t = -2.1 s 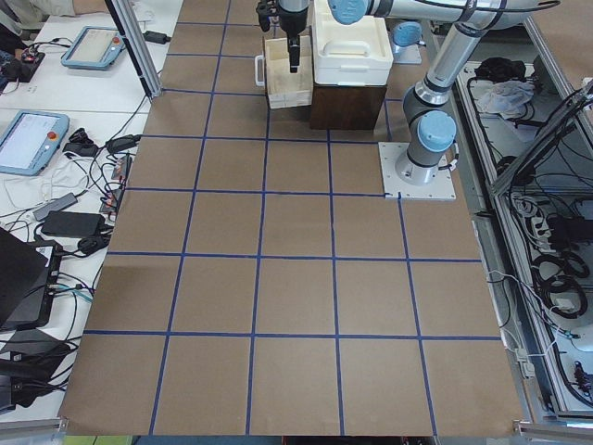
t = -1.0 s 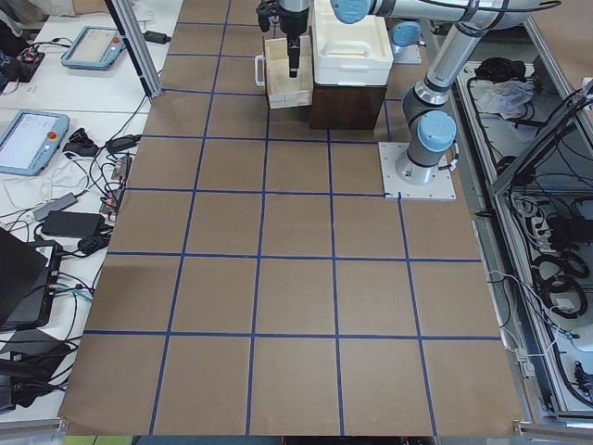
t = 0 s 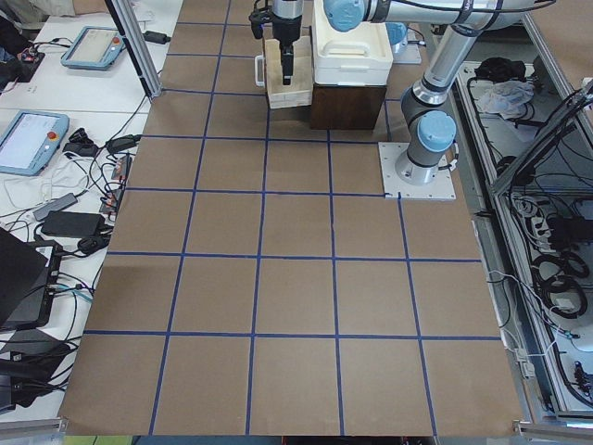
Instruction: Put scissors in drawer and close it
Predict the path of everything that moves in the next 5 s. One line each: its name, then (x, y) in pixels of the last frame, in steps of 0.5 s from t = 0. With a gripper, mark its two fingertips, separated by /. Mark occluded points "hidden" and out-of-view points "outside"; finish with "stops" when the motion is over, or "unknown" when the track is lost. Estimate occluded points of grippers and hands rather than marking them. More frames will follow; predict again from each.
robot's right gripper: outside outside outside outside outside (273, 3)/(290, 3) (271, 5)/(287, 5) (273, 6)/(289, 6) (274, 10)/(289, 9) stops

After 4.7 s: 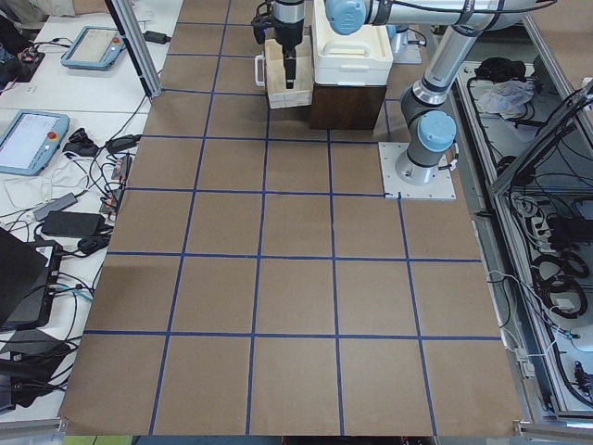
robot's right gripper: (275, 12)/(286, 11) (276, 12)/(287, 11) (277, 11)/(288, 10) (278, 12)/(287, 11) (278, 12)/(287, 11) (280, 12)/(285, 11) (279, 11)/(285, 11) (275, 8)/(281, 8) (271, 0)/outside outside (268, 10)/(275, 10)

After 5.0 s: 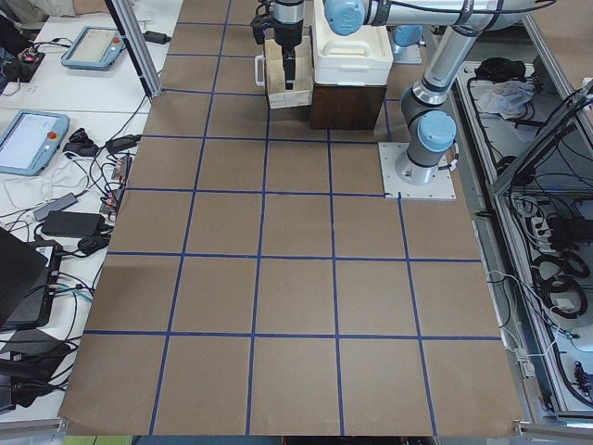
orange-handled scissors: hidden hidden hidden (281, 53) (283, 59) (285, 65) (287, 69) (288, 72) stops
robot's left gripper: (289, 90)/(287, 72) (286, 91)/(283, 74) (286, 90)/(283, 73) (286, 88)/(284, 71) (288, 88)/(286, 71) (287, 86)/(285, 68) (284, 85)/(284, 66) (282, 83)/(282, 64) (284, 82)/(284, 63) (282, 84)/(283, 65) (278, 82)/(279, 63)
robot's right gripper: (268, 11)/(275, 11) (274, 29)/(281, 29) (276, 40)/(283, 40) (278, 53)/(286, 53) (280, 58)/(287, 58) (282, 63)/(289, 63) (284, 68)/(292, 68) (285, 70)/(292, 70) (285, 70)/(293, 70) (281, 71)/(299, 69) (278, 62)/(296, 61)

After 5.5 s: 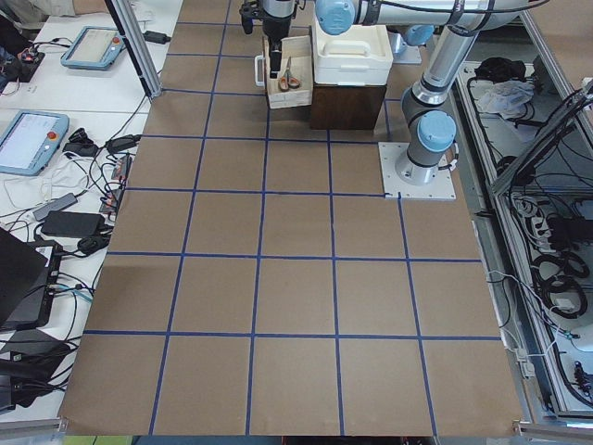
robot's left gripper: (275, 80)/(274, 60) (255, 74)/(256, 54) (241, 76)/(242, 57) (238, 84)/(239, 66) (239, 88)/(240, 72) (245, 94)/(245, 78) (255, 89)/(255, 73) (262, 82)/(261, 67) (254, 79)/(254, 62) (253, 86)/(252, 70) (262, 86)/(261, 70)
robot's right gripper: (270, 38)/(288, 37) (265, 4)/(282, 1) outside outside outside outside outside stops

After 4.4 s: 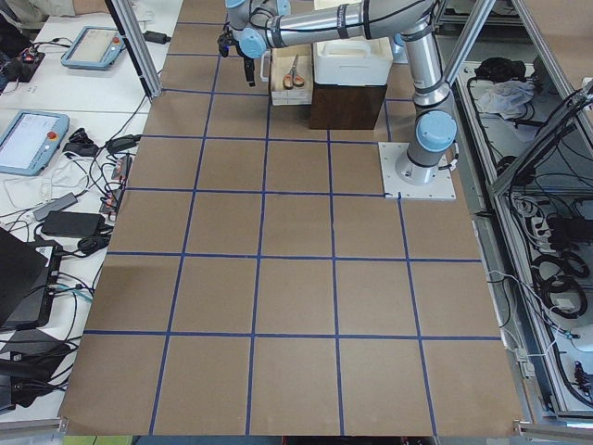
wooden drawer with white handle: (292, 71) (296, 71) (299, 71) (303, 70) (311, 70) (319, 70) (324, 70) stops
robot's left gripper: (251, 85)/(251, 69) (262, 86)/(260, 71) (267, 86)/(266, 71) (273, 86)/(271, 71) (280, 86)/(278, 72) (289, 86)/(287, 72) (296, 87)/(293, 74) (299, 88)/(295, 75) stops

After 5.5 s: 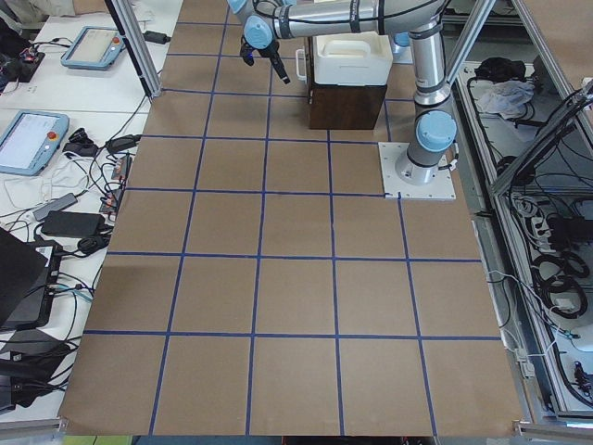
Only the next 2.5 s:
robot's left gripper: (281, 81)/(276, 67) (254, 81)/(254, 64) (247, 76)/(250, 57) (258, 73)/(262, 53) (265, 74)/(268, 54) (267, 77)/(269, 57)

